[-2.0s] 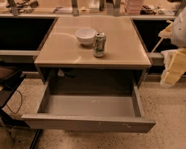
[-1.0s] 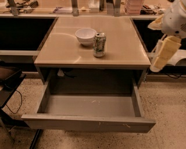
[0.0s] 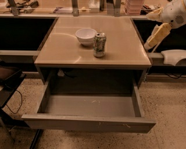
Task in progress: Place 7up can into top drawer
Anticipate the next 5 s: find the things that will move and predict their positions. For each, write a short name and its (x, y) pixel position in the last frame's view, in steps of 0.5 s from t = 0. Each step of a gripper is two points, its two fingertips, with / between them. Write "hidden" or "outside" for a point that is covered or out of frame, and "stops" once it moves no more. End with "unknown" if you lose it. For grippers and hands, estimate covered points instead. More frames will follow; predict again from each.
robot gripper: (146, 47)/(146, 16) (142, 47)/(140, 17) (129, 46)/(123, 18) (118, 42)/(113, 13) (110, 44)/(107, 17) (103, 48)/(99, 22) (102, 52)/(98, 29) (100, 52)/(98, 33) (98, 53)/(98, 38) (96, 53)/(97, 41) (96, 52)/(97, 42)

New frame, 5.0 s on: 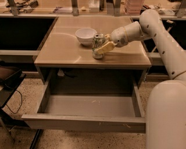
green and silver 7up can: (99, 46) (109, 37) (110, 26) (107, 20) (105, 29) (105, 58) (107, 78) (109, 84) (109, 86) (105, 92) (101, 97)
robot gripper: (96, 52)/(97, 42) (104, 45)/(106, 32) (103, 37)/(107, 19) (99, 34)/(103, 13) (98, 42)/(102, 23) (97, 67)/(101, 53) (99, 85)/(103, 74) (101, 90)/(105, 80) (102, 92)/(105, 82) (99, 98)/(102, 89) (95, 102)/(99, 94)

